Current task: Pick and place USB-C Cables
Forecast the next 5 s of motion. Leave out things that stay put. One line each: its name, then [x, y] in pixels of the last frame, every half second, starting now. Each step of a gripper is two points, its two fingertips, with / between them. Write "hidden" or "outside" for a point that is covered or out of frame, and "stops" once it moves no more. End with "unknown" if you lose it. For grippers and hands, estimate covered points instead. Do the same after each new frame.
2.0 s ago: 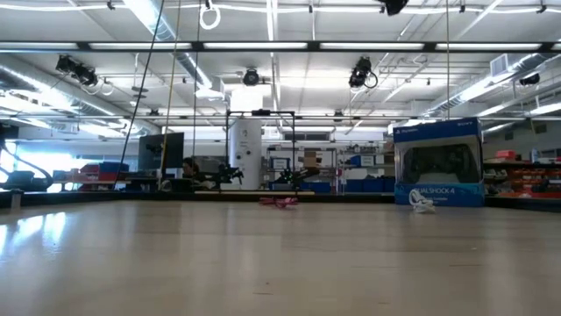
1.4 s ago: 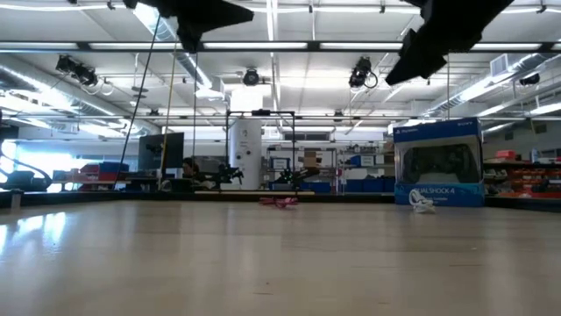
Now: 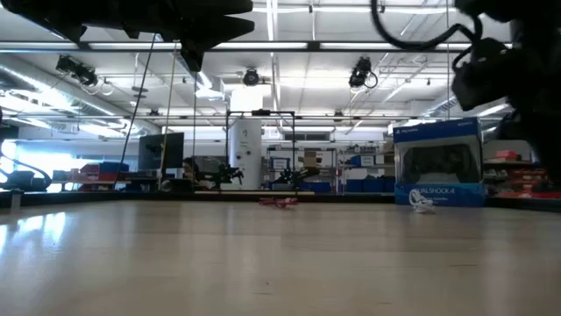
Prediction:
green coiled cable: hidden hidden hidden [519, 188] [418, 123] [317, 59] [271, 40] [262, 51] [255, 46] [248, 40] [244, 37]
robot's left gripper: [254, 24]/[252, 6] [254, 24]/[252, 4] [254, 24]/[252, 4] [254, 24]/[252, 4] [254, 4]/outside [254, 7]/outside [258, 0]/outside [258, 10]/outside [266, 19]/[265, 7] [265, 7]/[265, 4] [220, 20]/[220, 16]
robot's right gripper: outside outside outside outside [344, 19]/[344, 21] outside [254, 35]/[254, 36] [253, 34]/[253, 36] [252, 33]/[252, 35] [261, 48]/[261, 58] [290, 79]/[287, 88]

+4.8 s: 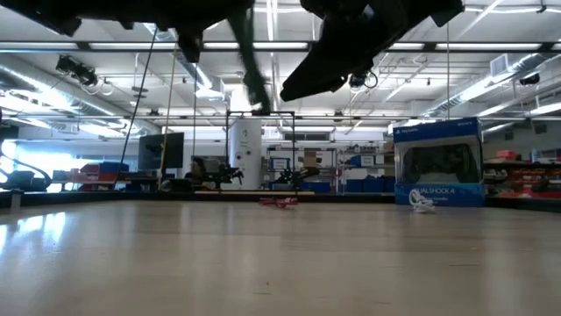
robot's left gripper: [248, 0]/outside outside outside outside outside outside outside outside [243, 30]/[241, 12] [267, 81]/[271, 70] [263, 102]/[268, 91]
robot's right gripper: [287, 88]/[285, 96] [311, 55]/[305, 65] [330, 54]/[322, 65] [329, 54]/[322, 64] [329, 53]/[322, 64] [328, 54]/[321, 64] [315, 46]/[311, 57] [310, 45]/[308, 57] [324, 99]/[325, 106] [346, 164]/[351, 164] [356, 178]/[362, 175]

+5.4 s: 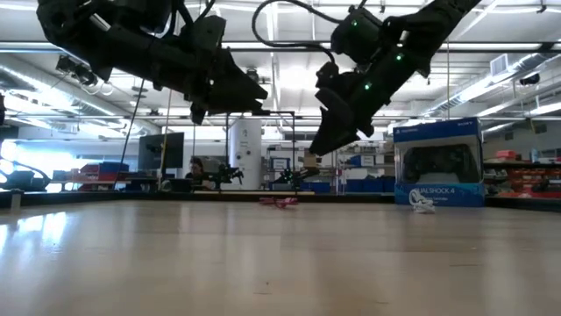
red coiled cable: [279, 202] [279, 202] [279, 202] [279, 202] [279, 202] [279, 202] [272, 202] [268, 193] [279, 156] [287, 114] [282, 100]
robot's left gripper: [262, 105]/[268, 95] [264, 102]/[269, 90] [266, 98]/[268, 85] [267, 96]/[268, 84] [267, 96]/[268, 84] [267, 96]/[268, 84] [268, 91]/[269, 78] [267, 91]/[268, 77] [266, 79]/[265, 65] [251, 66]/[244, 58] [244, 74]/[239, 78]
robot's right gripper: [312, 152]/[319, 154] [284, 177]/[292, 178] [283, 196]/[292, 195] [287, 195]/[297, 194] [286, 195]/[296, 194] [284, 192]/[295, 191] [286, 207]/[291, 206] [291, 205]/[292, 204] [306, 152]/[307, 152] [330, 114]/[331, 114] [320, 89]/[320, 91]

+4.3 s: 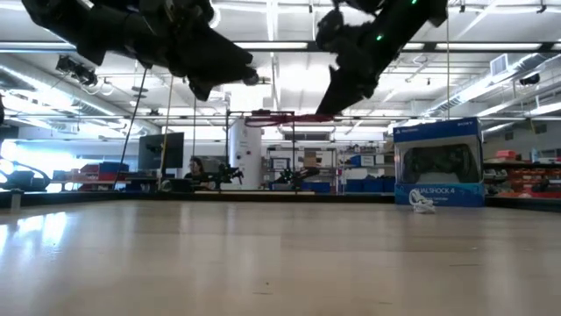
red coiled cable: [288, 119] [284, 106] [279, 92] [274, 78] [272, 80] hidden hidden hidden hidden hidden hidden
robot's left gripper: [255, 71]/[252, 58] [245, 72]/[241, 74] [244, 77]/[240, 83] [242, 79]/[242, 80] [240, 85]/[239, 86] [237, 63]/[237, 63] outside outside outside outside outside
robot's right gripper: [318, 118]/[319, 118] [331, 105]/[331, 106] [315, 80]/[315, 82] [315, 80]/[315, 82] [317, 75]/[317, 80] [336, 90]/[332, 98] [356, 119]/[352, 123] [356, 118]/[352, 123] [357, 114]/[354, 120] [352, 102]/[348, 111] [358, 100]/[353, 109]

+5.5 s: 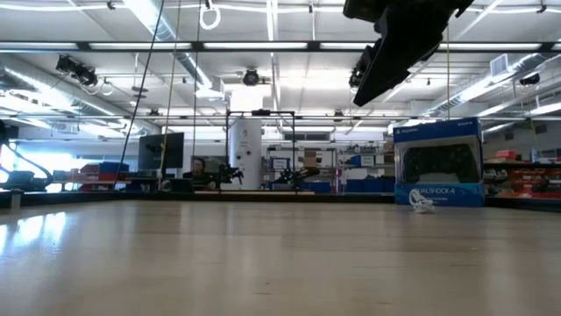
white coiled cable: [422, 202] [422, 202] [422, 202] [422, 202] [422, 202] [422, 202] [423, 202] [411, 194] [379, 173] [356, 109] [349, 41]
robot's left gripper: outside outside outside [32, 14]/outside outside [278, 41]/[284, 34] [294, 43]/[299, 33] [297, 34]/[302, 23] [291, 42]/[296, 30] [276, 64]/[285, 54] [297, 33]/outside
robot's right gripper: [366, 92]/[359, 103] [367, 94]/[357, 103] [373, 90]/[362, 100] [356, 115]/[356, 117] [389, 163]/[393, 162] [412, 191]/[422, 187] [414, 205]/[427, 203] [417, 212]/[424, 210] [387, 200]/[388, 200] [351, 108]/[350, 111] [343, 34]/[341, 39]

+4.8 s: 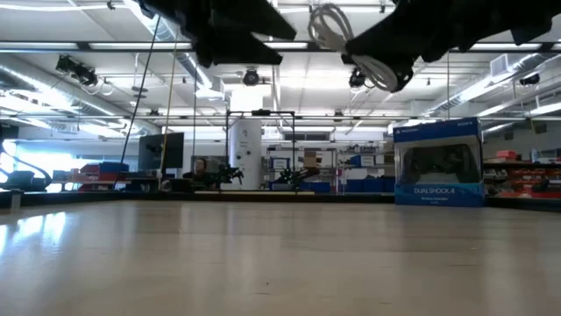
white coiled cable: [352, 48] [345, 31] [341, 19] [340, 15] [341, 17] [268, 41] [195, 65] hidden hidden hidden hidden
robot's left gripper: [281, 60]/[294, 38] [302, 19]/outside [309, 16]/outside [318, 8]/outside outside [315, 13]/[317, 9] [237, 55]/[238, 49] outside outside outside [158, 49]/[152, 34]
robot's right gripper: [346, 55]/[345, 59] [341, 17]/[339, 22] [336, 20]/[334, 26] [337, 18]/[335, 23] [338, 16]/[333, 28] [345, 41]/[340, 51] [348, 71]/[343, 78] [352, 80]/[346, 86] [351, 80]/[346, 86] [352, 82]/[347, 89] [344, 45]/[340, 53]

